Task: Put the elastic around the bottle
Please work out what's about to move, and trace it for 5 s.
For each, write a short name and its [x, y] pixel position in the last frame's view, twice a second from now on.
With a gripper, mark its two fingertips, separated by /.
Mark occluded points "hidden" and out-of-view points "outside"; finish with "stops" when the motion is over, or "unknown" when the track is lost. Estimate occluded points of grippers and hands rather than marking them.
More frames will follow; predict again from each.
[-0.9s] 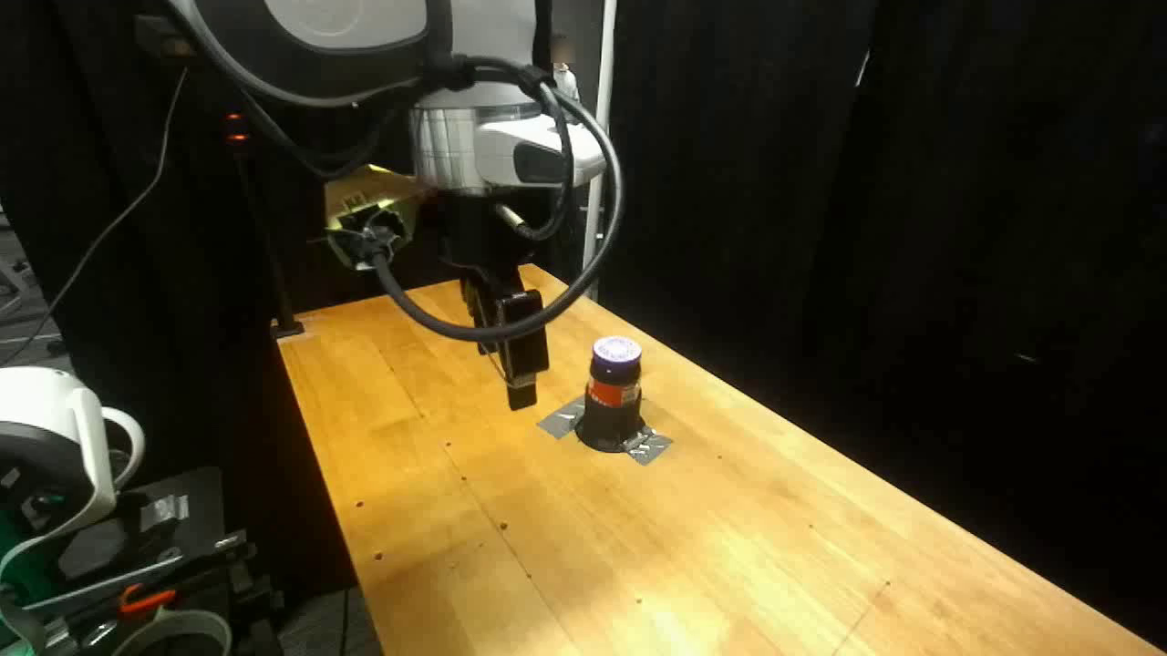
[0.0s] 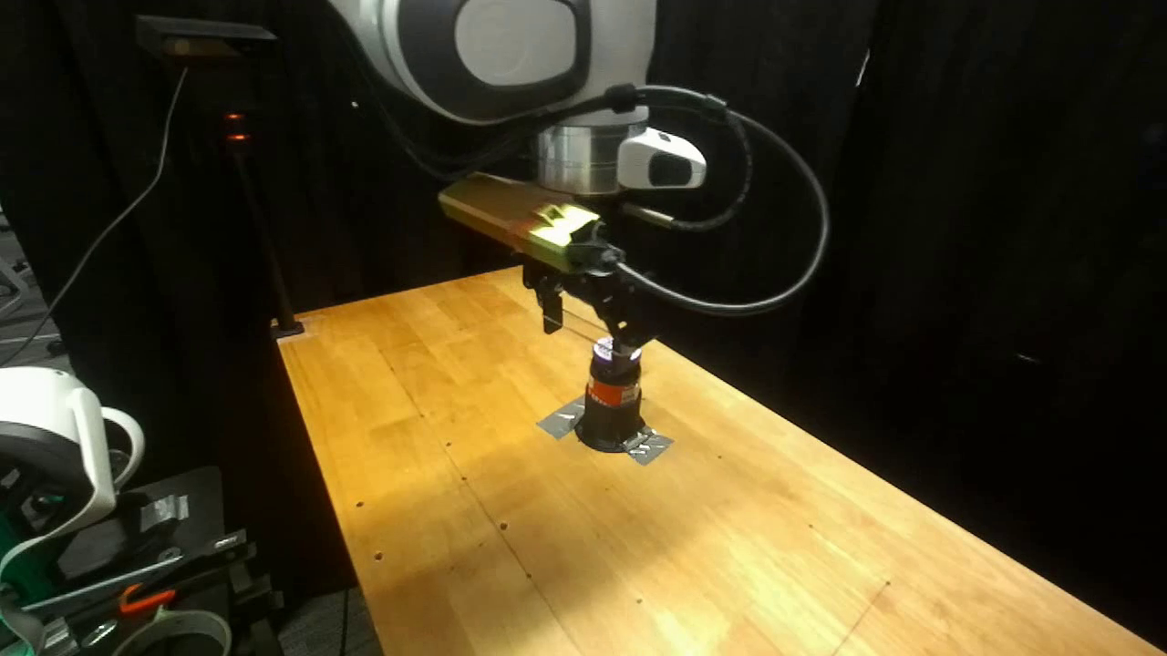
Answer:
thin beige elastic band: [589, 332] [604, 331] [620, 330] [625, 343] [620, 353] [616, 362] [615, 366] [608, 375] stops
gripper: [617, 370]/[555, 333] [651, 363]/[595, 328] [644, 358]/[597, 324] [650, 371]/[603, 343] [640, 380]/[591, 353] [628, 397]/[579, 368] [636, 399]/[586, 370] [625, 407]/[576, 377] [612, 418]/[576, 397] [596, 426]/[589, 423] [601, 417]/[593, 414]

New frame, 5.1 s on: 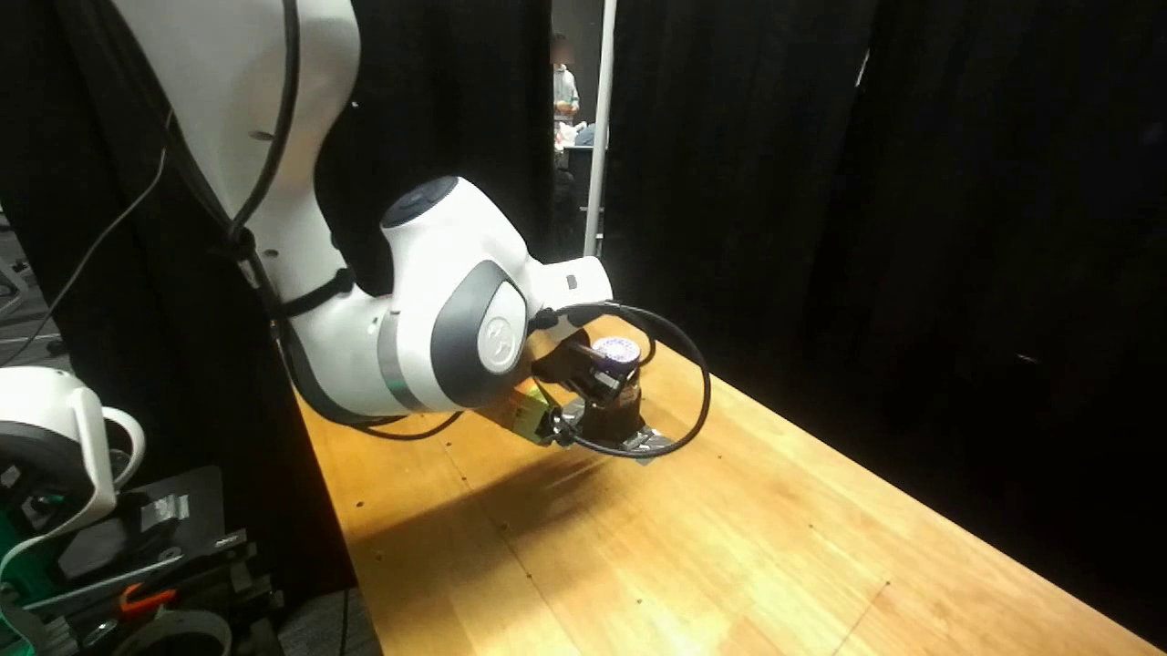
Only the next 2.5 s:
gripper: [607, 407]/[599, 404] [583, 405]/[576, 402] [569, 365]/[566, 363] [562, 351]/[560, 350] [611, 351]/[608, 351] [649, 310]/[641, 309]

